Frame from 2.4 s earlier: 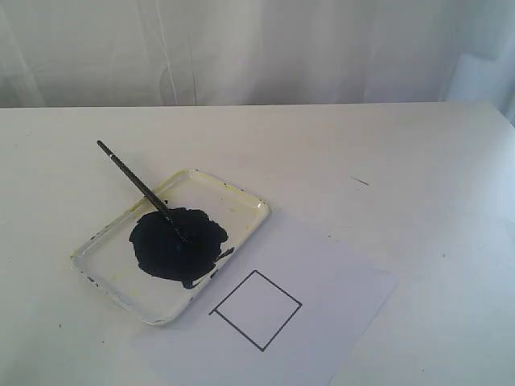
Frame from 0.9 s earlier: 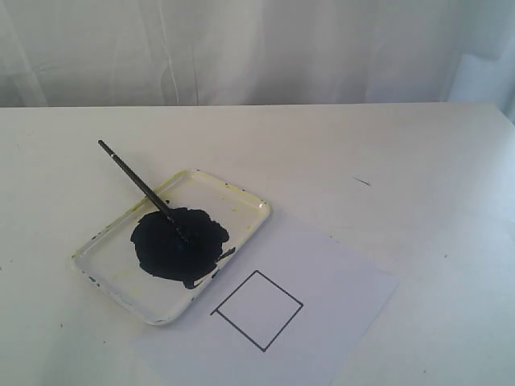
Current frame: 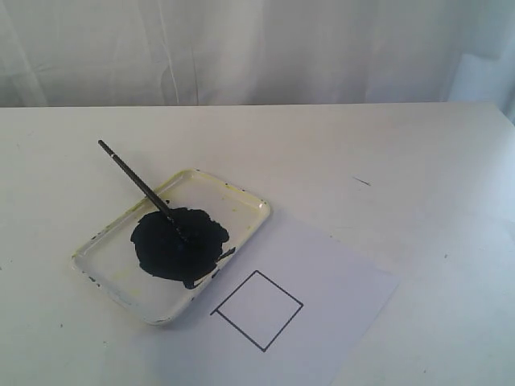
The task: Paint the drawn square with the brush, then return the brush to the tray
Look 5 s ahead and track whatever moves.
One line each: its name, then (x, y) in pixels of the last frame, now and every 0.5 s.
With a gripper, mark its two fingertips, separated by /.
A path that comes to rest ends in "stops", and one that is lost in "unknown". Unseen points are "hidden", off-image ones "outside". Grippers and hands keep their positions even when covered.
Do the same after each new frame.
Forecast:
robot's left gripper: outside outside (2, 119)/(31, 130) (41, 137)/(50, 167) (100, 129)/(97, 163) (137, 126)/(137, 158) (136, 120)/(141, 151) (101, 105)/(113, 137) (140, 137)/(124, 172) (135, 150)/(117, 176) (146, 160)/(124, 189)
robot's right gripper: outside outside (473, 137)/(503, 133) (462, 155)/(492, 151) (455, 171)/(483, 166) (451, 180)/(478, 175) (451, 179)/(479, 174) stops

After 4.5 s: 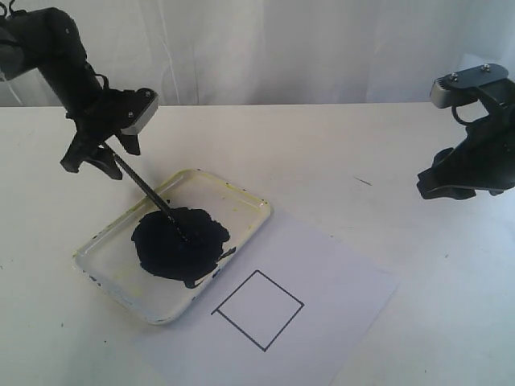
black paintbrush: (146, 195) (146, 195) (146, 195) (148, 193) (152, 183) (149, 169) (144, 156) (137, 145) (133, 158) (139, 194) (145, 231)
robot's left gripper: (135, 150)/(117, 176) (146, 160)/(124, 189) (146, 168)/(126, 194) (145, 172)/(128, 193) (141, 177)/(134, 185) (140, 170)/(134, 178) (122, 146)/(115, 154) (128, 129)/(123, 139) (104, 158)/(96, 167) (98, 207)/(88, 218) (125, 227)/(115, 239)
robot's right gripper: (452, 177)/(479, 172) (452, 175)/(480, 170) (453, 172)/(481, 167) (453, 172)/(482, 167) (453, 172)/(482, 167) (450, 177)/(483, 166) (386, 198)/(422, 174) (343, 240)/(370, 209) (343, 260)/(361, 221) (350, 274)/(354, 234) (356, 282)/(357, 243)

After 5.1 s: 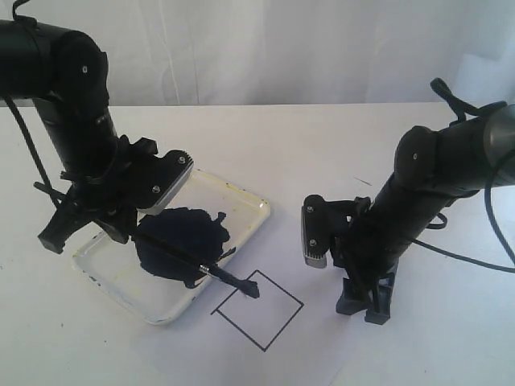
black paintbrush: (146, 238) (159, 232) (179, 218) (198, 221) (210, 228) (222, 236) (227, 236) (231, 236) (230, 235) (220, 227) (208, 219)
robot's left gripper: (127, 227)/(118, 239) (140, 218)/(132, 230) (168, 200)/(158, 211) (182, 193)/(172, 204) (200, 192)/(190, 202) (206, 198)/(195, 208) (213, 192)/(203, 202) (215, 200)/(205, 210) (211, 199)/(201, 208) (202, 191)/(192, 200) (186, 182)/(176, 192)

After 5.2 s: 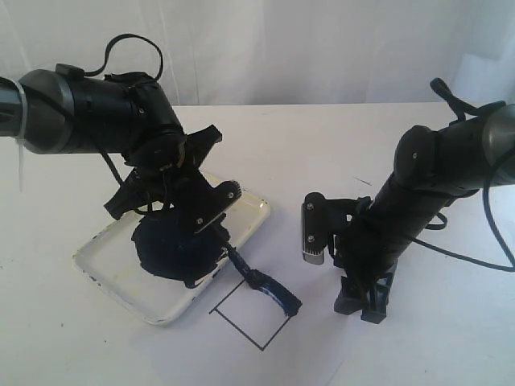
black paintbrush: (203, 216) (209, 221) (226, 234) (211, 232) (208, 237) (213, 244) (215, 245) (212, 251) (215, 265) (219, 264) (225, 265)
white paper with drawn square: (265, 313) (264, 317) (263, 327) (261, 330) (261, 330) (261, 331) (261, 331) (262, 337) (271, 349) (277, 355) (286, 363)
robot's left gripper: (182, 179)/(172, 188) (188, 181)/(178, 190) (208, 195)/(198, 205) (210, 190)/(199, 200) (192, 205)/(182, 215) (201, 210)/(190, 220) (202, 212)/(191, 222) (197, 220)/(186, 230) (197, 232)/(186, 242) (201, 235)/(190, 246) (197, 241)/(187, 252)
robot's right gripper: (354, 283)/(357, 244) (354, 283)/(357, 244) (354, 282)/(357, 244) (353, 279)/(357, 241) (351, 274)/(358, 237) (351, 274)/(358, 237) (351, 274)/(358, 237) (351, 274)/(358, 237) (351, 274)/(358, 237) (349, 269)/(359, 233) (349, 267)/(360, 231)

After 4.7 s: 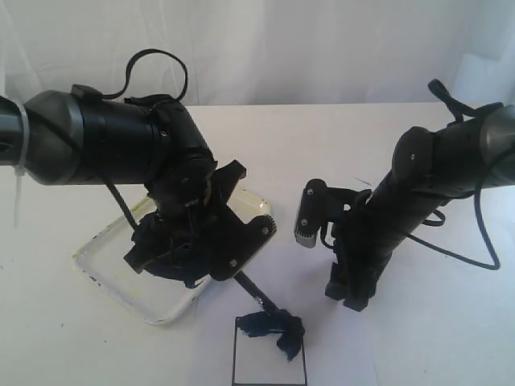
black paintbrush: (221, 257) (227, 270) (235, 267) (242, 269) (247, 280) (252, 289) (251, 288) (253, 291) (252, 291) (244, 275) (236, 261)
white paper with drawn square: (277, 355) (293, 368) (300, 374) (301, 374) (301, 374) (302, 373) (302, 373) (302, 373) (299, 372) (292, 366) (285, 360)
robot's left gripper: (203, 227)/(193, 238) (203, 240)/(193, 252) (218, 239)/(208, 250) (225, 257)/(213, 268) (234, 254)/(223, 266) (237, 258)/(226, 270) (239, 257)/(228, 269) (238, 263)/(228, 274) (240, 260)/(229, 271) (235, 243)/(224, 254) (230, 230)/(219, 240)

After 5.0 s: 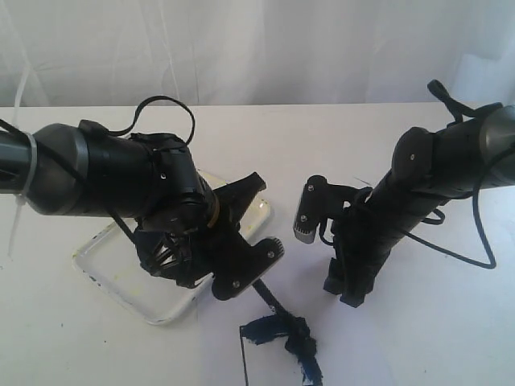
black paintbrush: (236, 261) (230, 254) (228, 269) (223, 281) (225, 279) (227, 286) (219, 292) (205, 291) (193, 285) (186, 275) (180, 263)
white paper with drawn square: (285, 360) (283, 356) (285, 354) (285, 353) (283, 350) (284, 351) (282, 349) (277, 343) (271, 335) (265, 327) (260, 319)
robot's left gripper: (230, 230)/(219, 240) (221, 226)/(210, 236) (209, 241)/(199, 253) (209, 246)/(199, 258) (207, 247)/(197, 259) (205, 246)/(194, 258) (194, 254)/(183, 265) (182, 247)/(171, 259) (168, 246)/(157, 258) (157, 233)/(147, 245) (149, 220)/(139, 232)

